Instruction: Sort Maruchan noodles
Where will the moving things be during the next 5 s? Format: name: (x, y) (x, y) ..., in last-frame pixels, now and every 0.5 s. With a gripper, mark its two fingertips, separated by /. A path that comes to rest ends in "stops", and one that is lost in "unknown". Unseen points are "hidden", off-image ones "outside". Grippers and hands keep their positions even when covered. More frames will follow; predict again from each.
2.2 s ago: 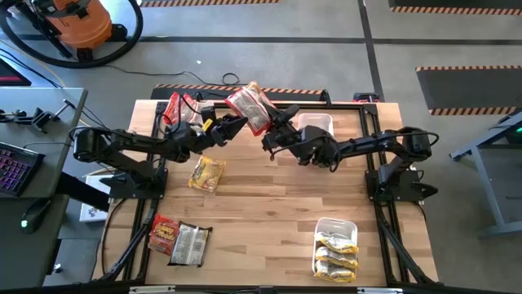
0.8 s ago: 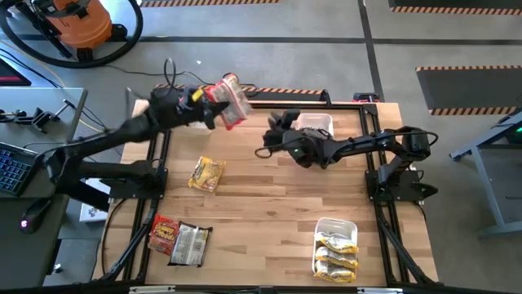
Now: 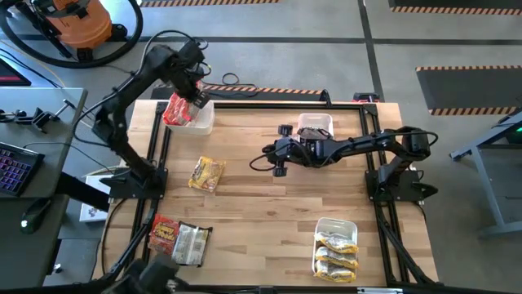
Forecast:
red noodle packet: (191, 101) (190, 105) (188, 110) (188, 110) (189, 111) (188, 114) (187, 116) (187, 116) (189, 116) stops
robot's left gripper: (192, 100)/(193, 100) (194, 103)/(195, 103) (188, 109)/(189, 110) (188, 104)/(189, 105) (189, 105)/(192, 108) (190, 114)/(191, 114) (185, 117)/(185, 117) (189, 118)/(189, 119) (187, 112)/(190, 115) (189, 99)/(192, 102) (204, 161)/(204, 162)
robot's right gripper: (266, 146)/(266, 146) (268, 147)/(268, 147) (268, 148)/(268, 148) (267, 148)/(267, 148) (267, 148)/(267, 148) (267, 149)/(267, 149) (266, 149)/(266, 149) (266, 149)/(266, 149) (266, 149)/(266, 149) (261, 154)/(261, 154) (265, 160)/(265, 160)

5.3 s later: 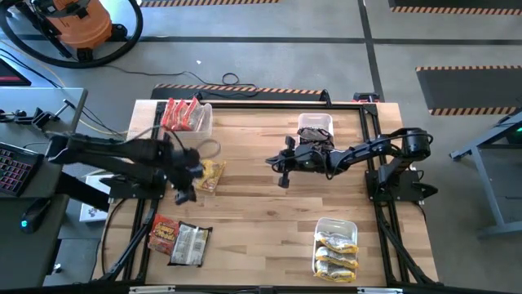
black and silver noodle packet: (190, 244) (191, 247) (193, 249) (199, 252) (210, 229) (224, 201) (237, 172) (240, 167) (248, 166) (268, 165) (288, 164)
robot's left gripper: (196, 196)/(196, 199) (199, 222)/(200, 231) (201, 234)/(201, 243) (205, 247)/(204, 248) (233, 213)/(233, 213) (237, 176)/(237, 176) (238, 165)/(238, 165) (238, 163)/(238, 163) (239, 162)/(239, 162) (225, 157)/(225, 161) (229, 167)/(229, 172)
robot's right gripper: (265, 161)/(265, 161) (267, 162)/(267, 162) (267, 163)/(267, 163) (267, 163)/(267, 163) (263, 166)/(263, 166) (267, 166)/(267, 166) (254, 173)/(256, 164) (243, 173)/(245, 162) (237, 169)/(239, 162) (242, 168)/(240, 162) (290, 165)/(288, 158)

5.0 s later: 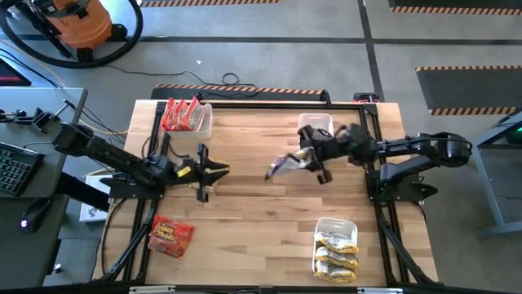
black and silver noodle packet: (288, 164) (294, 166) (294, 166) (292, 161) (285, 157) (273, 160) (267, 167) (266, 170) (264, 170) (265, 163) (303, 117)
robot's left gripper: (229, 167)/(229, 172) (258, 173)/(258, 183) (274, 169)/(275, 182) (280, 166)/(281, 176) (276, 167)/(276, 167) (261, 169)/(261, 170) (258, 169)/(258, 169) (259, 170)/(259, 171) (258, 171)/(258, 171) (248, 168)/(248, 171) (243, 163)/(243, 166)
robot's right gripper: (290, 165)/(288, 158) (302, 169)/(300, 163) (301, 169)/(299, 162) (298, 167)/(296, 160) (293, 158)/(290, 146) (287, 150)/(290, 138) (279, 162)/(279, 147) (268, 177)/(265, 162) (268, 177)/(267, 170) (266, 168)/(265, 164) (301, 120)/(301, 116)

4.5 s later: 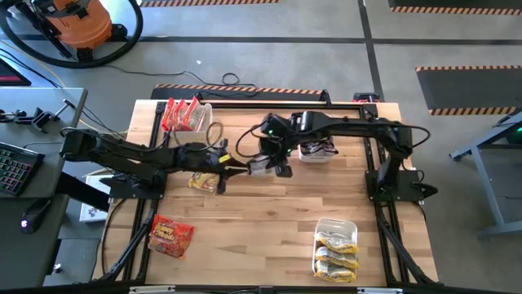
black and silver noodle packet: (265, 163) (303, 117) (314, 124) (315, 126) stops
yellow noodle packet: (207, 174) (207, 174) (207, 174) (207, 174) (207, 174) (207, 174) (207, 174) (207, 174) (213, 179) (221, 185) (229, 191)
robot's left gripper: (248, 168)/(248, 171) (243, 163)/(243, 166) (243, 163)/(243, 166) (243, 162)/(243, 165) (243, 161)/(243, 164) (243, 161)/(243, 164) (243, 161)/(243, 164) (242, 161)/(243, 164) (242, 165)/(242, 167) (204, 166)/(204, 166) (227, 185)/(227, 185)
robot's right gripper: (266, 168)/(265, 164) (301, 120)/(301, 116) (315, 119)/(316, 115) (316, 123)/(316, 119) (315, 128)/(316, 124) (317, 124)/(319, 117) (324, 127)/(324, 127) (321, 125)/(322, 121) (314, 119)/(314, 117) (308, 142)/(308, 141) (304, 151)/(304, 151)

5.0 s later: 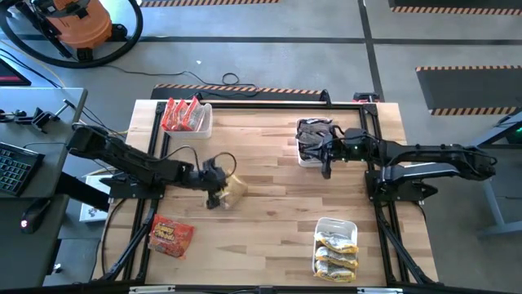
yellow noodle packet: (229, 191) (230, 194) (230, 194) (232, 194) (246, 197) (257, 194) (260, 194) (260, 195) (256, 196) (259, 199) (288, 212)
robot's left gripper: (227, 185)/(227, 185) (212, 198)/(213, 201) (212, 185)/(215, 193) (214, 184)/(216, 192) (229, 191)/(229, 192) (249, 186)/(249, 186) (251, 186)/(251, 186) (251, 189)/(251, 189) (253, 188)/(253, 188) (251, 188)/(251, 189) (241, 178)/(241, 179)
robot's right gripper: (304, 151)/(304, 151) (303, 153)/(303, 153) (303, 153)/(303, 153) (303, 154)/(303, 153) (303, 156)/(303, 156) (285, 181)/(284, 173) (265, 192)/(262, 182) (261, 185)/(256, 174) (262, 198)/(257, 190) (260, 197)/(259, 194) (283, 189)/(283, 185)

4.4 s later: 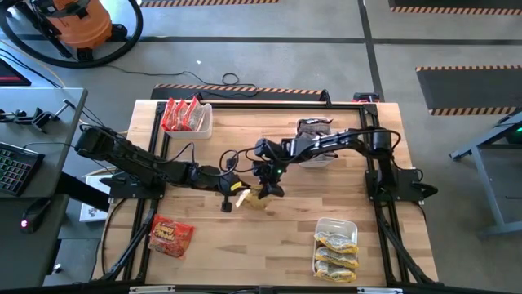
yellow noodle packet: (253, 197) (282, 209) (312, 222) (335, 232) (335, 233) (335, 234) (336, 232) (337, 231) stops
robot's left gripper: (252, 188)/(252, 189) (243, 179)/(243, 180) (240, 176)/(240, 177) (244, 172)/(244, 173) stops
robot's right gripper: (259, 198)/(257, 194) (275, 189)/(274, 185) (327, 212)/(329, 207) (340, 231)/(341, 226) (338, 231)/(339, 226) (338, 231)/(339, 226) (338, 234)/(341, 223) (348, 235)/(350, 231) (347, 229)/(348, 228) (335, 226)/(336, 225) (326, 218)/(326, 218)

